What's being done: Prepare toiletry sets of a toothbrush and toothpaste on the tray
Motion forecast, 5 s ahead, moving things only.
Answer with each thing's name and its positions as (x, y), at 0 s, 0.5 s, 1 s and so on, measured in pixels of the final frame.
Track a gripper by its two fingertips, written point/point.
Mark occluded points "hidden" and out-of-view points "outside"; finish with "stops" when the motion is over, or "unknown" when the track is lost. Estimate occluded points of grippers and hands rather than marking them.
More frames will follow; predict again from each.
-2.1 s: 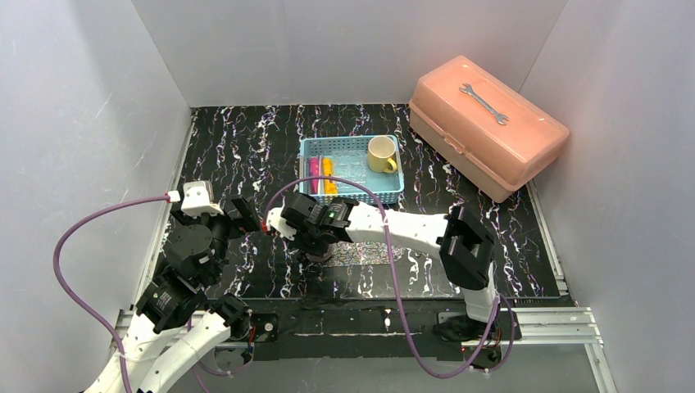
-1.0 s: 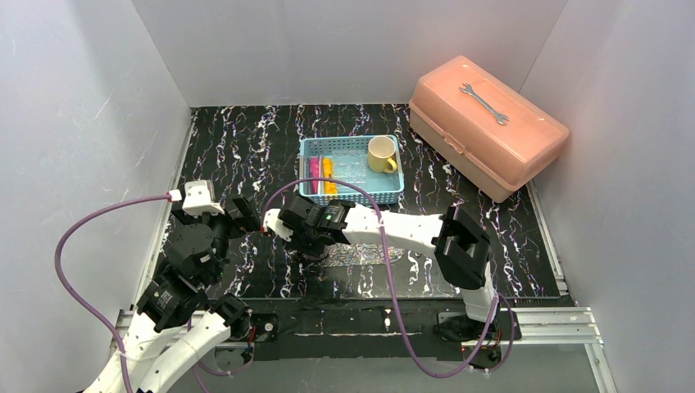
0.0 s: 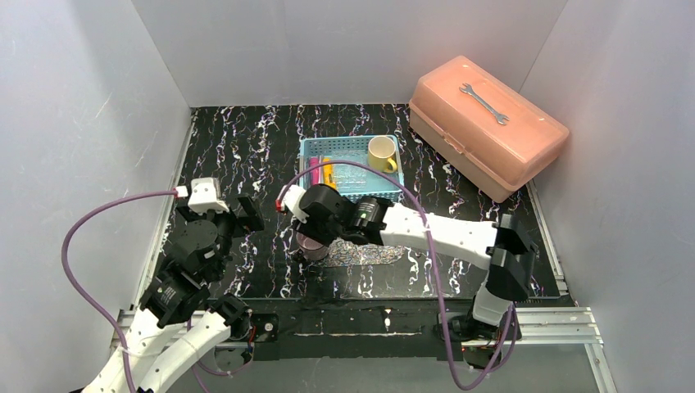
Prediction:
robot's left gripper: (218, 199)/(256, 197) (259, 188)/(294, 194) (306, 166)/(337, 177) (353, 156)/(377, 170) (379, 150)/(399, 165) (386, 146)/(400, 163) (382, 152)/(391, 165) (382, 154)/(389, 164) (384, 161)/(386, 164) (383, 159)/(384, 160) (382, 157)/(382, 158)
robot's right gripper: (315, 233)/(322, 218) (358, 207)/(370, 196) (399, 196)/(414, 191) (422, 198)/(438, 196) (430, 206)/(446, 205) (428, 210)/(444, 211) (427, 211)/(443, 211) stops

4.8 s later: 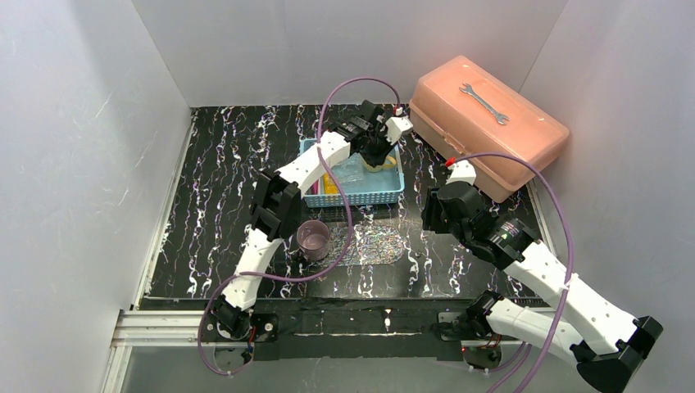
yellow mug: (378, 154) (379, 149) (383, 153) (380, 188) (384, 215) (395, 230) stops
robot's left gripper: (383, 159)/(383, 160) (383, 154)/(383, 154) (391, 155)/(391, 155) (387, 194)/(387, 195) (381, 223)/(382, 224) (393, 236)/(394, 237) (403, 240)/(403, 241) (402, 244)/(402, 245) (399, 241)/(399, 242) (399, 240)/(399, 243) (395, 234)/(398, 246)
robot's right gripper: (423, 213)/(439, 213) (423, 213)/(439, 213) (427, 204)/(444, 205) (439, 200)/(461, 202) (449, 203)/(472, 208) (468, 193)/(489, 203) (460, 195)/(481, 205) (459, 196)/(480, 205) stops

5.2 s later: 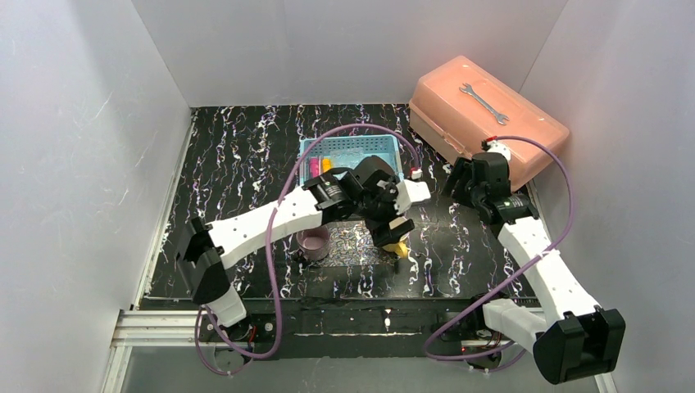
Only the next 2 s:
robot's left gripper: (393, 212)/(399, 239) (357, 183)/(378, 213) (284, 173)/(316, 187) (265, 185)/(299, 193) (262, 186)/(296, 193)
robot's right gripper: (445, 184)/(468, 193) (400, 174)/(421, 176) (358, 165)/(379, 162) (343, 166)/(362, 163) (343, 167)/(359, 164)

